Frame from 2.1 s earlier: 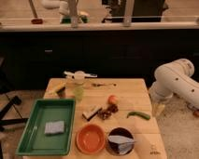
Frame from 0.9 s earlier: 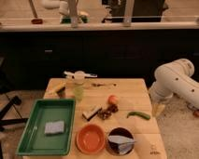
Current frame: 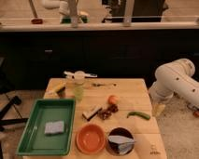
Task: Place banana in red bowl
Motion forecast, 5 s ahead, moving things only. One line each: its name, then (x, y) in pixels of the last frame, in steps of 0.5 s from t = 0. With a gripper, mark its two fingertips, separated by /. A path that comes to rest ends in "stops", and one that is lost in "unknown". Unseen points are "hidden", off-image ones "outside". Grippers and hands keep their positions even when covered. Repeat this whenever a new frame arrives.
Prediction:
robot's right gripper: (154, 115)/(148, 93) (146, 112)/(139, 89) (129, 106)/(121, 82) (112, 100)/(101, 77) (109, 99)/(97, 77) (109, 99)/(97, 77) (93, 94)/(80, 73) (81, 92)/(69, 72) (75, 89)/(62, 71) (75, 89)/(62, 71) (73, 89)/(61, 72)

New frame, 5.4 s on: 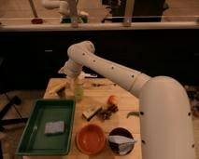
peeled yellow banana: (58, 88) (58, 88) (58, 88) (58, 88) (58, 88) (58, 88) (58, 88) (58, 88) (58, 90) (57, 87) (56, 83)
robot's right gripper: (73, 89)/(60, 73) (71, 88)/(58, 74) (69, 90)/(57, 76) (69, 91)/(57, 77) (69, 91)/(58, 78) (69, 92)/(58, 79) (69, 92)/(58, 80) (66, 90)/(60, 84) (63, 87)/(63, 86) (63, 84)/(62, 84) (61, 79)/(61, 78)

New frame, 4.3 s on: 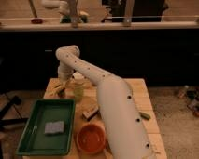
peeled yellow banana: (58, 89) (56, 84) (55, 82) (57, 85) (60, 90) (62, 92) (63, 94) (67, 103) (75, 114) (82, 121) (84, 123)
robot's right gripper: (63, 86)/(62, 86) (62, 81)/(61, 80) (62, 77)/(61, 76) (65, 80)/(64, 79) (70, 86)/(69, 85) (70, 86)/(69, 85) (70, 86)/(69, 85) (74, 95)/(73, 94) (80, 106)/(79, 105) (88, 113)/(87, 113) (89, 113)/(87, 113)

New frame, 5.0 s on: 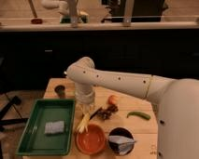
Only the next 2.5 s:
peeled yellow banana: (84, 123) (84, 127) (85, 133) (85, 139) (86, 141) (86, 141)
robot's right gripper: (89, 113)/(87, 113) (89, 117)/(87, 117) (89, 123)/(88, 122) (90, 128)/(89, 128) (91, 131)/(89, 131) (97, 133)/(83, 130)

